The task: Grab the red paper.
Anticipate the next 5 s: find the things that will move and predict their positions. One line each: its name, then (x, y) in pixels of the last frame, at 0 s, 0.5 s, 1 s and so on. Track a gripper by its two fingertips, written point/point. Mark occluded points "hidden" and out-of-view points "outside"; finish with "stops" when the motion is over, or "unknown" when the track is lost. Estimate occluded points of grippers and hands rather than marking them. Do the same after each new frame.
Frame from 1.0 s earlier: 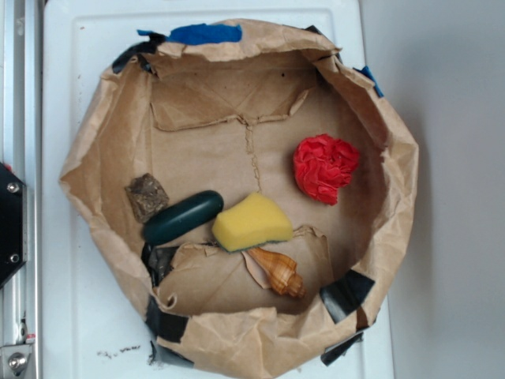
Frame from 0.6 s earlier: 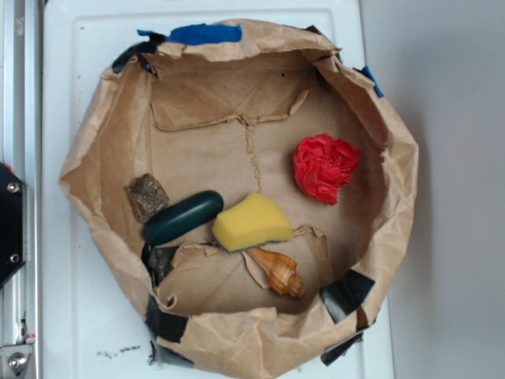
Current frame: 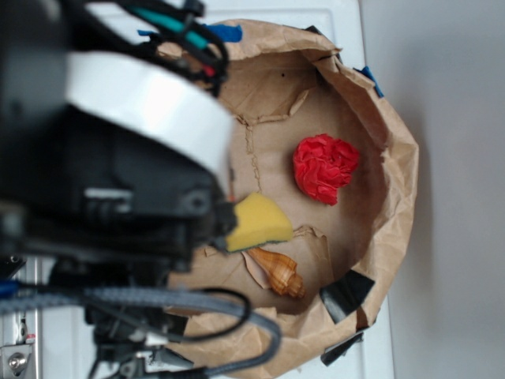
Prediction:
crumpled red paper: (325, 168) (325, 168) (325, 168) (325, 168) (325, 168) (325, 168) (317, 170) (307, 172) (273, 181) (194, 225) (180, 217)
yellow sponge: (252, 223) (252, 223) (252, 223) (252, 223) (252, 223) (252, 223) (252, 223) (252, 223) (226, 242) (232, 295) (234, 305)
black robot gripper: (154, 130)/(150, 241) (182, 128)/(178, 235) (224, 118)/(217, 208) (260, 118)/(254, 199) (292, 124)/(288, 201) (322, 129)/(318, 201) (319, 139)/(315, 196) (308, 150)/(304, 190) (278, 160)/(272, 199) (210, 199)/(196, 247) (197, 186)/(189, 241)

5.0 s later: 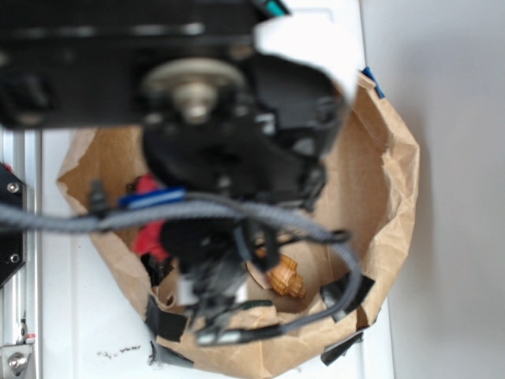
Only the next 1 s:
crumpled red paper: (180, 217) (198, 209) (201, 212)
black robot gripper: (197, 186)/(189, 241) (214, 179)/(206, 234) (215, 182)/(208, 237)

